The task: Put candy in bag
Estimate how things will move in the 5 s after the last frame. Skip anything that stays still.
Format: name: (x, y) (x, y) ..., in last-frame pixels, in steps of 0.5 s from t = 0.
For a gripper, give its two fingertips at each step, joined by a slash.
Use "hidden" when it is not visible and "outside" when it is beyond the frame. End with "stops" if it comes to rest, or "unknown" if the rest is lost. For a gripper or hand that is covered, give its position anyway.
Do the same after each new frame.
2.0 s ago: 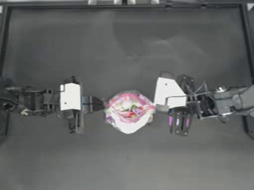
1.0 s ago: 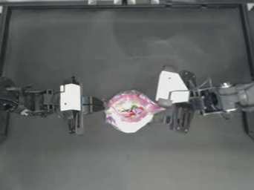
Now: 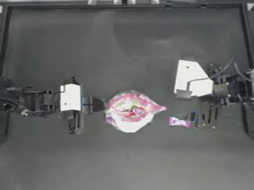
purple wrapped candy: (180, 122) (180, 122) (180, 122) (180, 122) (180, 122) (180, 122) (180, 122) (179, 121) (179, 121) (173, 117) (161, 109)
right gripper: (181, 96)/(180, 118) (189, 94)/(189, 117) (190, 102)/(189, 123) (182, 108)/(181, 128) (177, 112)/(176, 131) (174, 114)/(174, 132) (174, 116)/(173, 130) (175, 119)/(174, 126) (176, 119)/(175, 124) (171, 115)/(170, 120) (160, 107)/(160, 112)

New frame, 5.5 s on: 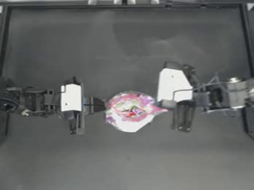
purple wrapped candy: (148, 101) (135, 107) (130, 110) (129, 110) (129, 110) (130, 110) (130, 111) (129, 112) (128, 113) stops
left gripper: (109, 104)/(109, 106) (109, 104)/(109, 106) (109, 104)/(109, 106) (109, 104)/(109, 106) (109, 105)/(109, 107) (109, 103)/(109, 105) (108, 102)/(108, 104) (103, 101)/(103, 103) (99, 101)/(99, 104) (100, 99)/(99, 108) (104, 92)/(103, 119)
right gripper: (150, 99)/(149, 104) (136, 106)/(136, 110) (131, 107)/(130, 113) (130, 101)/(129, 118) (130, 93)/(129, 117) (137, 88)/(138, 114) (142, 88)/(142, 114) (143, 88)/(144, 114) stops

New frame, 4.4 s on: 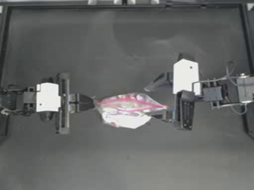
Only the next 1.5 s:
left gripper: (98, 102)/(98, 104) (104, 92)/(103, 119) (104, 90)/(102, 118) (97, 88)/(98, 115)

